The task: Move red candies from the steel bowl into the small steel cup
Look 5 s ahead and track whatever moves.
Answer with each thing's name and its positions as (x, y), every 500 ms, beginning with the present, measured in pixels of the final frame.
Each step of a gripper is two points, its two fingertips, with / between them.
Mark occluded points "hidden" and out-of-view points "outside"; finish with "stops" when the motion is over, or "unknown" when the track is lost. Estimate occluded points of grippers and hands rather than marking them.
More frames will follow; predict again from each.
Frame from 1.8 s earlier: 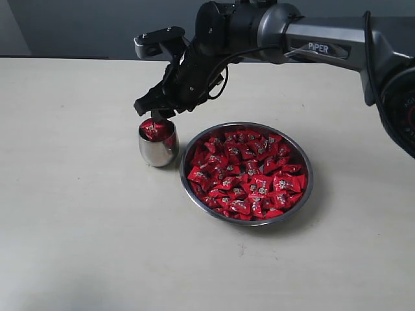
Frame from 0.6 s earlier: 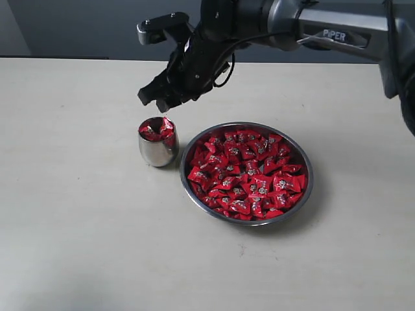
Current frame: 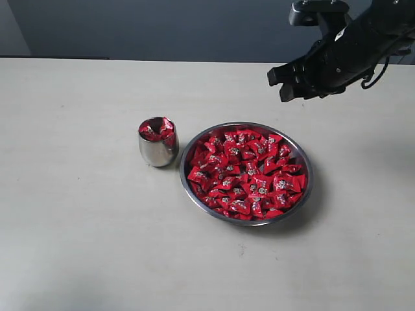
red wrapped candy: (259, 148) (259, 148) (260, 148) (261, 150) (261, 154) (263, 152) (262, 140) (260, 123) (226, 94) (183, 96) (155, 117)
robot's right gripper: (276, 98)/(299, 96) (249, 132)/(270, 129) (244, 145)/(263, 142) (244, 146)/(263, 142) (245, 153)/(260, 150) (251, 147)/(253, 146) (250, 143)/(252, 143) (247, 116)/(247, 116) (219, 88)/(219, 88) (143, 71)/(144, 71) (139, 108)/(139, 108)

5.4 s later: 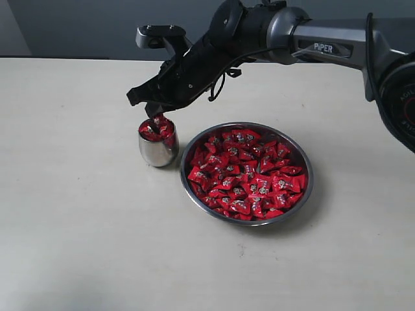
robot's right gripper: (145, 113)/(145, 113) (143, 115)/(148, 114) (137, 117)/(153, 113) (160, 99)/(176, 97) (242, 96)/(260, 95) (257, 146)/(273, 142) (272, 172)/(288, 165) (280, 177)/(300, 177) (262, 165)/(282, 165) (270, 191)/(290, 189) (271, 196)/(291, 195)

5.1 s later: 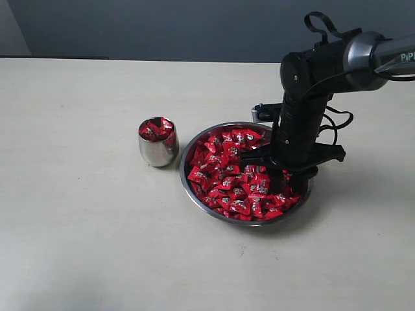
red wrapped candy: (287, 187) (287, 186) (288, 185) (260, 137) (231, 89) (190, 98) (154, 119) (161, 125) stops
robot's right gripper: (271, 196)/(291, 194) (277, 197)/(287, 196) (280, 192)/(290, 191) (278, 164)/(288, 164) (217, 93)/(228, 93) (155, 94)/(165, 95) (141, 121)/(151, 120) (150, 130)/(159, 127) (146, 129)/(155, 127) (143, 132)/(161, 127) (139, 131)/(159, 126)

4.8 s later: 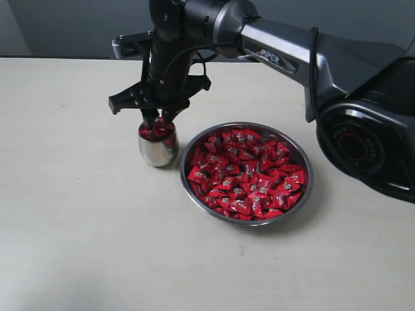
robot's right gripper: (140, 130)/(160, 125) (137, 130)/(158, 125) (131, 102)/(153, 98) (157, 85)/(179, 79) (200, 88)/(221, 82) (279, 144)/(302, 139) (258, 147)/(280, 148) (252, 174)/(273, 173) (254, 184)/(275, 182) (246, 197)/(266, 196) (249, 201)/(269, 200)

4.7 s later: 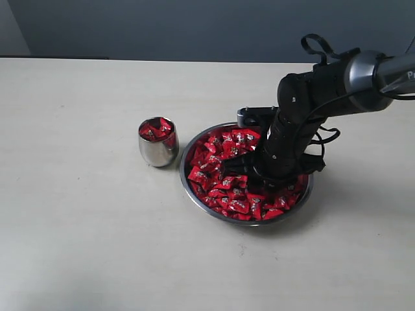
red wrapped candy: (265, 189) (267, 191) (266, 181) (260, 150) (234, 126) (196, 110) (164, 109) (160, 126) stops
robot's right gripper: (246, 197)/(266, 196) (253, 203)/(269, 202) (257, 199)/(266, 198) (250, 152)/(259, 151) (216, 104)/(226, 103) (163, 65)/(173, 64) (150, 113)/(158, 111) (141, 123)/(149, 121) (147, 131)/(155, 128) (148, 133)/(156, 130) (146, 134)/(163, 128)

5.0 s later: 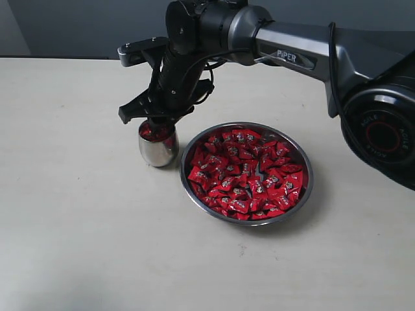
robot's right gripper: (146, 134)/(163, 128) (146, 131)/(163, 125) (136, 91)/(155, 86) (177, 44)/(178, 44) (249, 1)/(250, 1) outside outside outside outside outside outside

